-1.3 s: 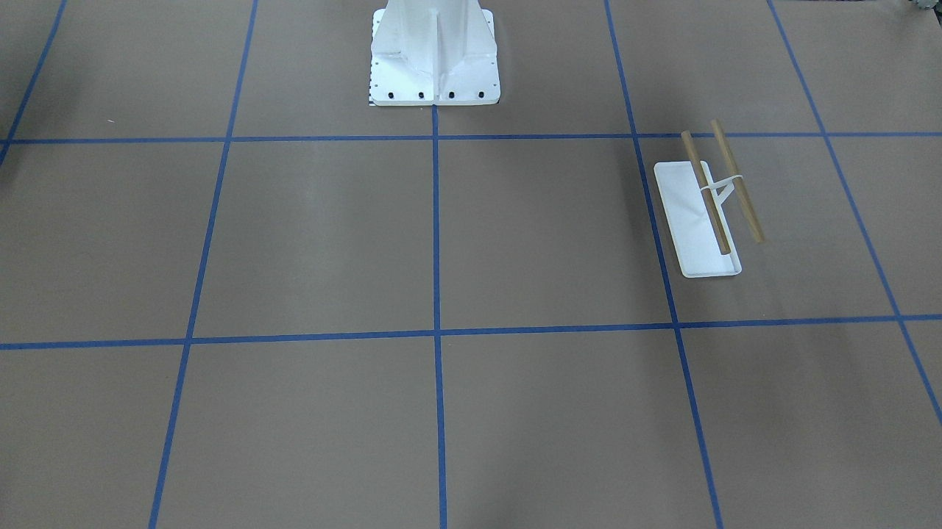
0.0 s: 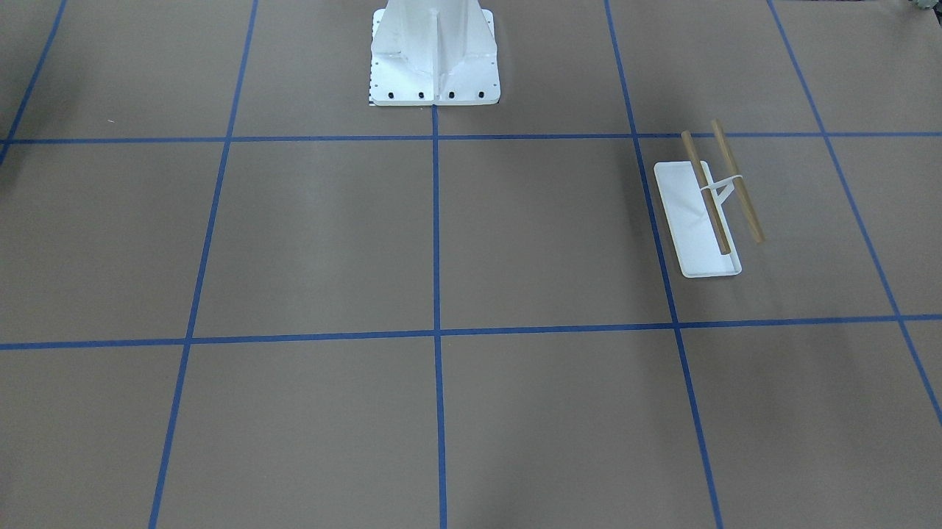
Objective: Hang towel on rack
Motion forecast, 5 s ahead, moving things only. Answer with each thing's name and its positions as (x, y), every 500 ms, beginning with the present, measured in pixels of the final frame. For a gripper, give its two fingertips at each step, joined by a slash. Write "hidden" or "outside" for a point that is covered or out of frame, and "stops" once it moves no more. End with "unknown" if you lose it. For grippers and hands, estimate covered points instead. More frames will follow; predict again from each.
blue towel: hidden hidden (25, 202) (75, 230) (143, 238) (228, 231) (312, 223) (349, 219) (359, 213) (367, 205) (375, 197)
robot's left gripper: outside outside outside outside/(916, 194) (838, 224)/(808, 231) (723, 208)/(695, 225) (641, 173)/(621, 203) (567, 167)/(562, 212) (481, 159)/(487, 209) (422, 150)/(427, 197) (415, 155)/(420, 201)
robot's right gripper: outside outside outside outside (78, 155)/(78, 155) (212, 134)/(212, 134) (290, 128)/(290, 128) (319, 128)/(319, 128) (333, 125)/(333, 125) (349, 120)/(349, 120) (355, 109)/(355, 109)

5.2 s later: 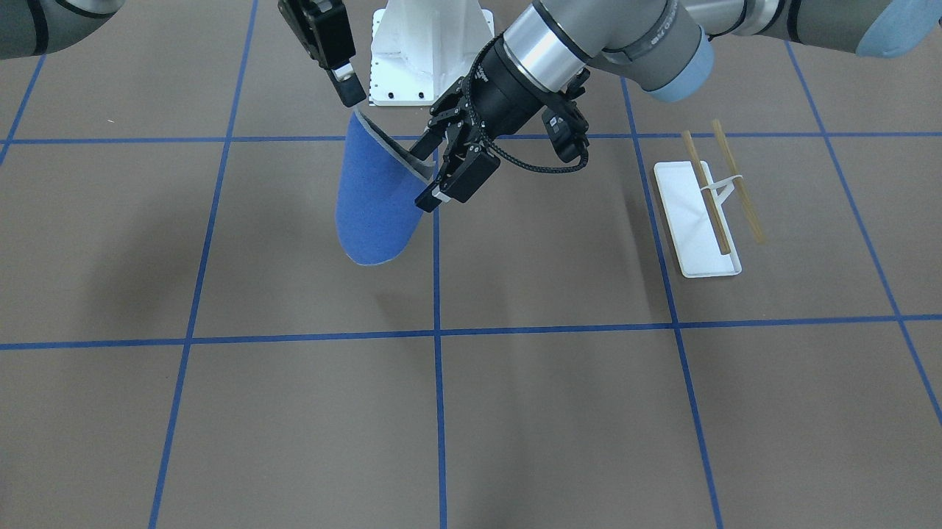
blue towel: (378, 194) (379, 197) (379, 200) (379, 199) (378, 193) (377, 187) (378, 187) (396, 190) (440, 186) (491, 183) (598, 195)
robot's left gripper: (416, 159)/(421, 205) (412, 153)/(415, 199) (406, 147)/(409, 192) (401, 140)/(402, 185) (396, 151)/(397, 179) (399, 164)/(399, 165) (402, 164)/(402, 164) (406, 163)/(406, 163) (418, 163)/(418, 163) (493, 161)/(493, 161) (615, 165)/(615, 164)
robot's right gripper: (356, 102)/(356, 102) (356, 100)/(356, 100) (357, 101)/(357, 101) (358, 99)/(358, 99) (356, 94)/(356, 94) (352, 96)/(352, 96) (352, 96)/(352, 96) (353, 95)/(352, 95) (348, 88)/(328, 83) (290, 91)/(258, 86) (280, 103)/(245, 97)

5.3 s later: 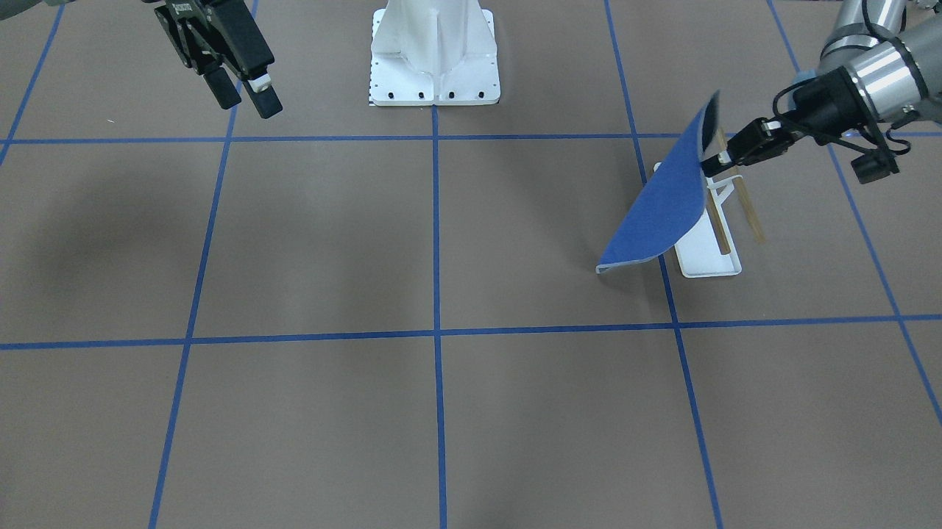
blue towel: (667, 203) (692, 204) (718, 205) (740, 206) (735, 211) stops
robot's left gripper: (698, 172)/(697, 172) (780, 178)/(780, 178) (801, 170)/(801, 170) (804, 172)/(803, 172) (824, 176)/(816, 172) (902, 199)/(899, 194) outside outside outside outside outside
robot's right gripper: (273, 114)/(236, 107) (268, 129)/(228, 120) (268, 128)/(228, 120) (265, 129)/(225, 120) (254, 133)/(214, 125) (207, 157)/(160, 146) (137, 192)/(75, 180) (18, 231)/outside outside outside outside

